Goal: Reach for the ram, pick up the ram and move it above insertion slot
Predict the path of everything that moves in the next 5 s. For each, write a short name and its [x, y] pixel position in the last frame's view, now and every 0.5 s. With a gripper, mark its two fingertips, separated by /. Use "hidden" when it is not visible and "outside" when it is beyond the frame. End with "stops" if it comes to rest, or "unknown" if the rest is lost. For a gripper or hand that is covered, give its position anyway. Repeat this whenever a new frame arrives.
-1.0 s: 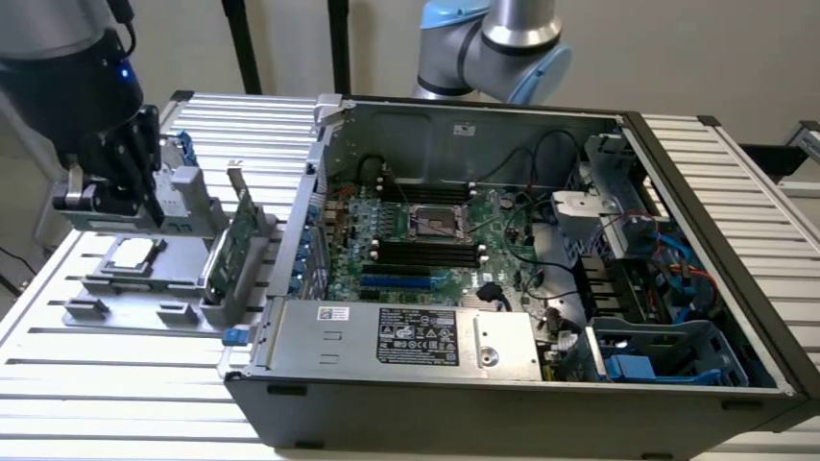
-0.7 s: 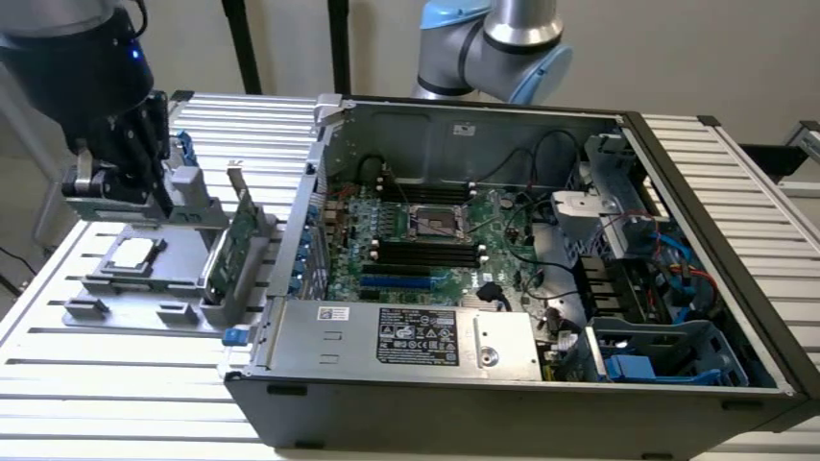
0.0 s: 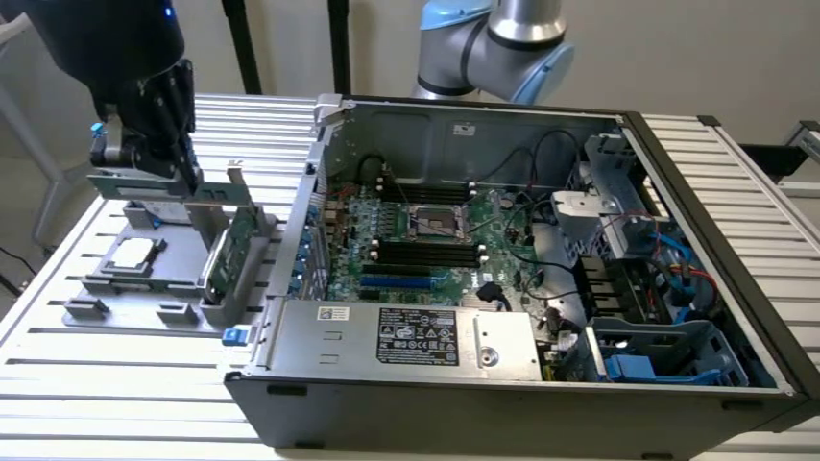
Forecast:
green RAM stick: [172, 190] [193, 179] [217, 170] [241, 166] [262, 164] [280, 165] [298, 165] [315, 166] [333, 166] [354, 171] [375, 175]
gripper: [194, 190]/[193, 193] [218, 178]/[217, 181] [244, 169]/[244, 172] [270, 165]/[269, 168] [291, 163]/[291, 166] [308, 163]/[308, 166] [325, 164]/[325, 167] [345, 165]/[345, 168] [361, 166]/[361, 169] [377, 167]/[377, 170] [399, 170]/[400, 173]

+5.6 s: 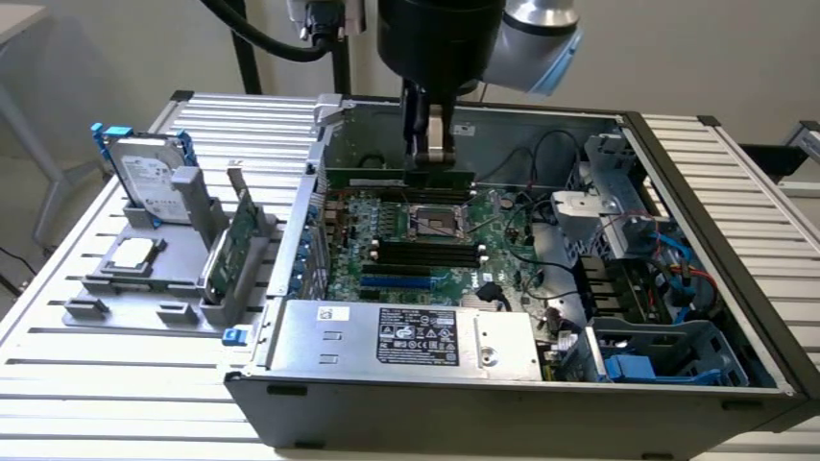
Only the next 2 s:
green RAM stick: [400, 181] [402, 184] [414, 186] [420, 187] [423, 188]
gripper: [425, 178]/[425, 181] [428, 184]/[429, 187] [436, 187]/[436, 190] [446, 189]/[447, 191] [446, 189]/[447, 191]

